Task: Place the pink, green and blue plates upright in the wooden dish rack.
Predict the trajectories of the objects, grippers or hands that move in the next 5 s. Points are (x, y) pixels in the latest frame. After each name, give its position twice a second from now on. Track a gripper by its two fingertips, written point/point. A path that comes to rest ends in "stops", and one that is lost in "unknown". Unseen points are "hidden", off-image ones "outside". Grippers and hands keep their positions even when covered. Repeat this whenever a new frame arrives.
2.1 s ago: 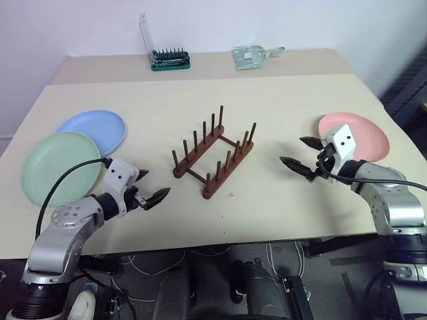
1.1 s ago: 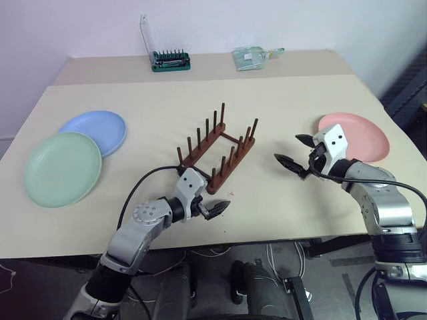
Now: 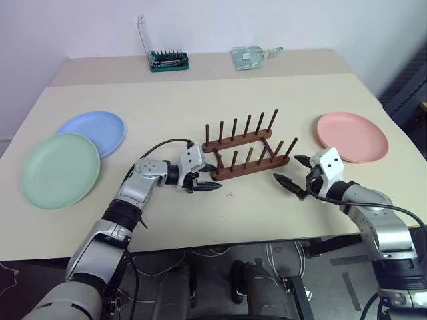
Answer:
wooden dish rack: (248, 149) (243, 150) (245, 144) (244, 136) (242, 129) (243, 128) (244, 128) (244, 128) (244, 127) stops
pink plate: (354, 137) (346, 136) (350, 138) (349, 138) (348, 137) (334, 99) (316, 51) (288, 58) (281, 87) (279, 97) (276, 97)
left gripper: (217, 168)/(223, 185) (206, 195)/(208, 205) (216, 196)/(219, 204) (218, 192)/(222, 200) (220, 188)/(224, 195) (228, 190)/(233, 197) (228, 188)/(232, 195) (227, 187)/(232, 194) (225, 185)/(230, 192) (177, 159)/(191, 163) (102, 132)/(127, 131)
right gripper: (293, 157)/(273, 173) (294, 173)/(292, 175) (296, 166)/(290, 170) (307, 154)/(296, 160) (318, 142)/(302, 151) (317, 101)/(308, 107) (311, 50)/(306, 53) (295, 47)/(292, 49) (291, 61)/(288, 63) (290, 52)/(280, 65) (279, 49)/(261, 80)

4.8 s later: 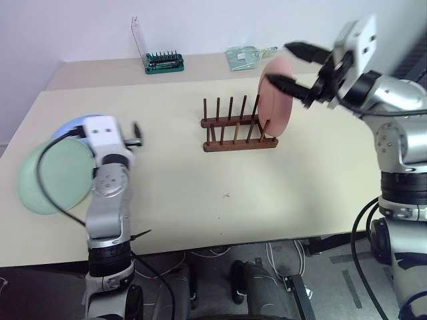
pink plate: (276, 97) (277, 97) (279, 97) (281, 97) (285, 100) stops
green plate: (57, 176) (67, 169) (78, 162) (88, 154) (174, 93) (202, 67) (203, 60) (221, 39) (234, 37) (248, 51) (254, 77)
left gripper: (107, 125)/(135, 123) (95, 144)/(115, 144) (84, 163)/(94, 166) (75, 177)/(79, 182) (141, 109)/(144, 113) (160, 78)/(164, 83) (160, 69)/(165, 74) (144, 58)/(168, 52) (188, 125)/(209, 134) (212, 164)/(229, 182) (211, 167)/(227, 184)
right gripper: (284, 45)/(264, 75) (273, 56)/(255, 86) (262, 68)/(247, 97) (254, 77)/(240, 105) (216, 105)/(211, 144) (214, 94)/(210, 129) (212, 104)/(214, 116) (221, 88)/(223, 93) (238, 64)/(236, 67) (254, 58)/(250, 60) (259, 67)/(255, 70)

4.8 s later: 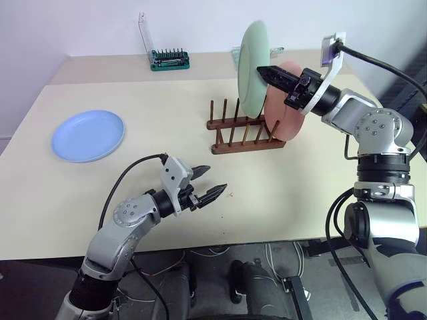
green plate: (254, 69) (255, 88) (256, 100) (255, 103) (256, 103) (257, 103) (257, 103) (257, 103) (257, 103) (255, 103) (252, 103)
blue plate: (87, 136) (87, 136) (87, 136) (87, 136) (88, 135) (94, 130) (118, 111) (155, 83) (178, 62) (183, 54) (193, 33)
left gripper: (211, 167)/(228, 184) (210, 167)/(227, 184) (209, 163)/(227, 178) (158, 143)/(178, 149) (83, 137)/(99, 130) (83, 152)/(88, 147) (96, 135)/(101, 136) (125, 109)/(131, 108) (145, 90)/(150, 90) (150, 79)/(164, 78) (131, 85)/(160, 81)
right gripper: (260, 66)/(256, 68) (257, 70)/(253, 72) (264, 72)/(255, 81) (265, 62)/(249, 88) (244, 54)/(230, 89) (237, 66)/(225, 100) (227, 74)/(217, 107) (201, 85)/(199, 119) (187, 97)/(190, 121) (191, 101)/(194, 109) (196, 78)/(195, 85)

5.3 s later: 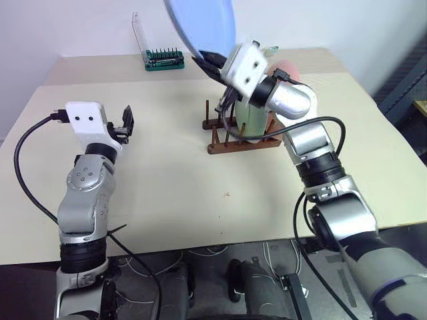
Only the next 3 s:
blue plate: (200, 9) (206, 45) (215, 73) (220, 96) (223, 105) stops
left gripper: (100, 111)/(129, 105) (138, 130)/(161, 137) (163, 145)/(182, 157) (175, 150)/(194, 163) (180, 152)/(199, 165) (176, 151)/(195, 162) (165, 145)/(185, 154)
right gripper: (199, 51)/(191, 57) (209, 50)/(204, 53) (216, 68)/(212, 71) (214, 76)/(210, 79) (236, 92)/(227, 107) (285, 121)/(268, 150) (315, 139)/(294, 158)

